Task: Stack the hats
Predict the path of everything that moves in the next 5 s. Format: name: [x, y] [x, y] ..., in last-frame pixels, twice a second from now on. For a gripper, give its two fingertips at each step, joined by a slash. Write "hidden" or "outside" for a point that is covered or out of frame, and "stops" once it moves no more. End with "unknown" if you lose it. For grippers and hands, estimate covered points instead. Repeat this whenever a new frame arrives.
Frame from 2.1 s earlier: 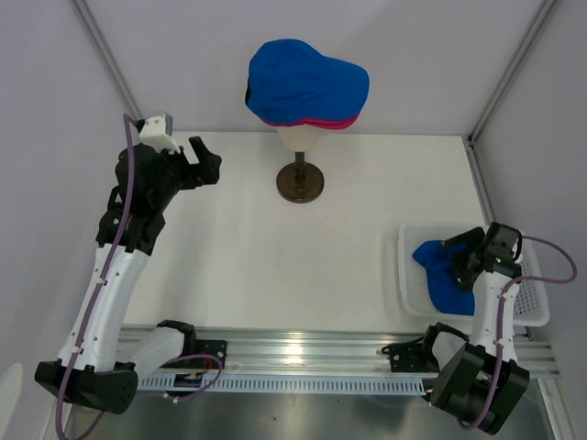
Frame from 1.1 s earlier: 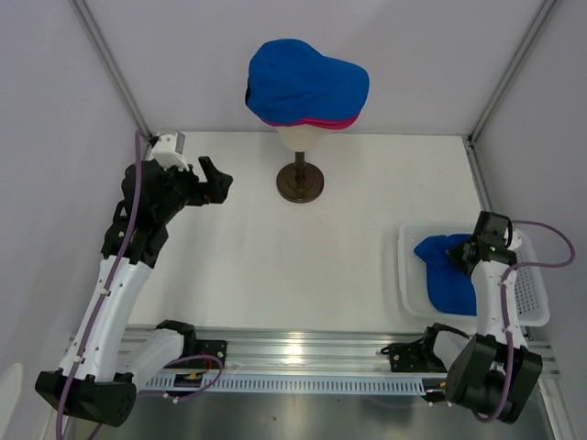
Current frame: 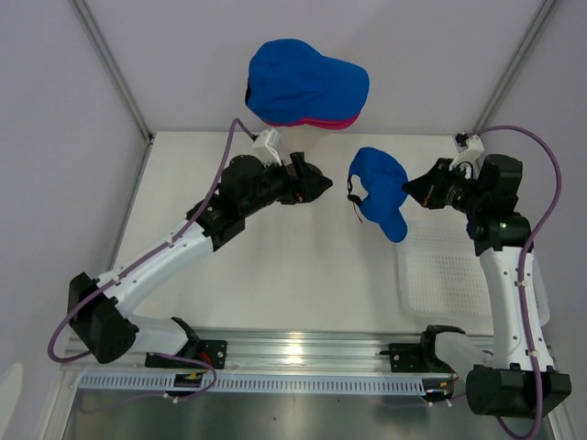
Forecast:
blue cap with black strap: [380, 192] [383, 215] [383, 213] [385, 228] [381, 228] [378, 225] [379, 225] [379, 225] [374, 226] [377, 214] [369, 165]
robot's left gripper: [309, 183]/[331, 181] [335, 210]/[350, 201] [346, 221]/[360, 213] [359, 225]/[359, 225] [344, 235]/[344, 235] [345, 237]/[345, 237] [345, 238]/[345, 238] [345, 238]/[345, 238] [343, 237]/[343, 237] [334, 227]/[334, 227] [316, 181]/[316, 181]
robot's right gripper: [404, 185]/[404, 185] [397, 201]/[397, 201] [397, 199]/[397, 199] [392, 210]/[392, 210] [392, 239]/[405, 243] [446, 202]/[468, 226] [439, 172]/[457, 193] [405, 199]/[424, 216] [409, 212]/[411, 214] [409, 186]/[409, 186] [418, 149]/[418, 149]

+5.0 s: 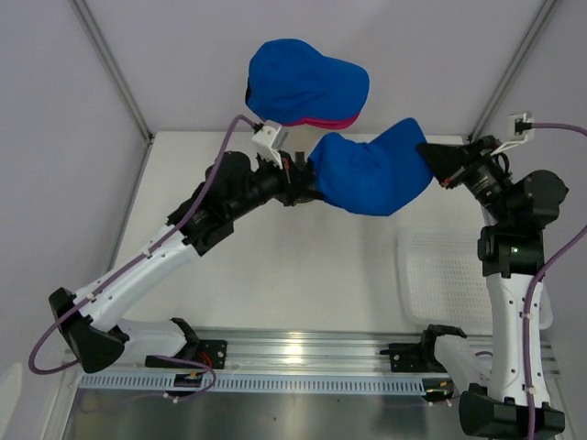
blue cap with black strap: [371, 170] [338, 61] [298, 39] [295, 56] [293, 74] [302, 75] [310, 76] [314, 78] [314, 72] [316, 64] [328, 68]
mannequin head on brown stand: [300, 130] [300, 130] [300, 130] [301, 130] [302, 130] [306, 130] [309, 129] [312, 130] stops
blue cap: [305, 82] [305, 82] [305, 82] [307, 84] [309, 85] [315, 86] [319, 88] [321, 89] stops
pink cap: [305, 92] [305, 92] [305, 92] [307, 93] [309, 93] [314, 95] [318, 97] [320, 98] stops
robot's left gripper: [315, 176]/[315, 176] [261, 38]/[261, 38] [226, 42]/[226, 42] [217, 68]/[217, 68] [231, 84]/[231, 84] [239, 75]/[239, 75] [251, 83]/[251, 83] [263, 89]/[263, 89] [249, 64]/[249, 64] [243, 53]/[244, 52] [264, 69]/[265, 69]
robot's right gripper: [420, 143]/[420, 143] [424, 46]/[424, 46] [366, 20]/[366, 20] [348, 44]/[348, 44] [353, 62]/[353, 62] [363, 66]/[363, 66] [368, 80]/[368, 80] [375, 84]/[375, 84] [372, 75]/[372, 75] [376, 60]/[376, 60] [398, 71]/[398, 71]

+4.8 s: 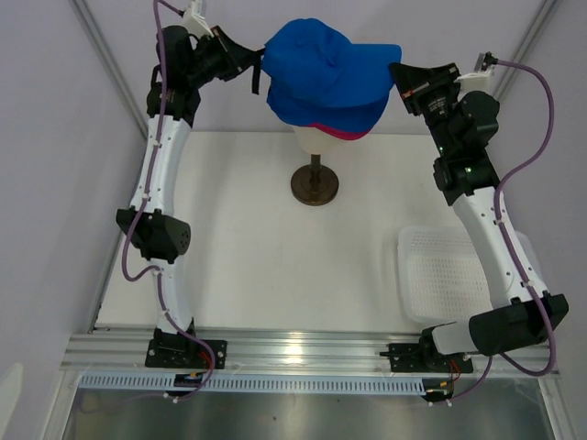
blue cap with black strap: [327, 64] [328, 76] [323, 82] [321, 82] [320, 82] [320, 82] [321, 81] [318, 79] [315, 78] [308, 77] [303, 76]
mannequin head on brown stand: [316, 133] [316, 133] [313, 133] [312, 133] [311, 131] [311, 131] [311, 131] [309, 129] [307, 129] [301, 129] [299, 125]
blue cap: [325, 89] [324, 89] [320, 87] [319, 87] [318, 86] [318, 85] [318, 85] [315, 82] [313, 82] [307, 80] [302, 78]
pink cap: [323, 98] [323, 97] [319, 96] [318, 95] [317, 94] [317, 93] [317, 93] [315, 91] [313, 91] [306, 88] [302, 85]
robot's left gripper: [256, 56]/[257, 55] [266, 79]/[266, 79] [240, 83]/[240, 83] [235, 97]/[235, 97] [230, 81]/[245, 78] [249, 74]/[261, 72] [257, 83]/[267, 81] [266, 75]/[266, 75] [251, 61]/[251, 61] [247, 80]/[247, 80] [255, 92]/[255, 92]
robot's right gripper: [394, 64]/[394, 64] [390, 80]/[390, 80] [383, 86]/[383, 86] [383, 88]/[383, 88] [381, 86]/[381, 86] [381, 86]/[381, 86] [381, 84]/[381, 84] [377, 84]/[377, 84] [374, 84]/[374, 84] [367, 82]/[367, 82] [361, 80]/[361, 80]

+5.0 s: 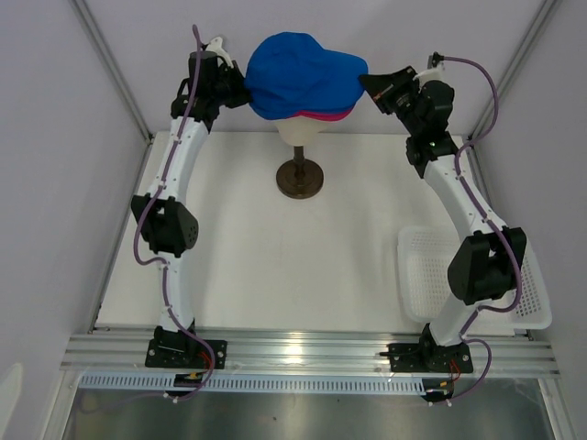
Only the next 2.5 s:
robot's left gripper: [256, 94]/[256, 94] [245, 101]/[245, 101] [230, 96]/[243, 93] [186, 76]/[218, 67] [172, 108]/[206, 102] [184, 190]/[216, 188]
robot's right gripper: [360, 80]/[360, 80] [351, 77]/[351, 77] [353, 88]/[359, 92] [353, 86]/[375, 96] [424, 102]/[453, 113] [430, 179]/[460, 194]

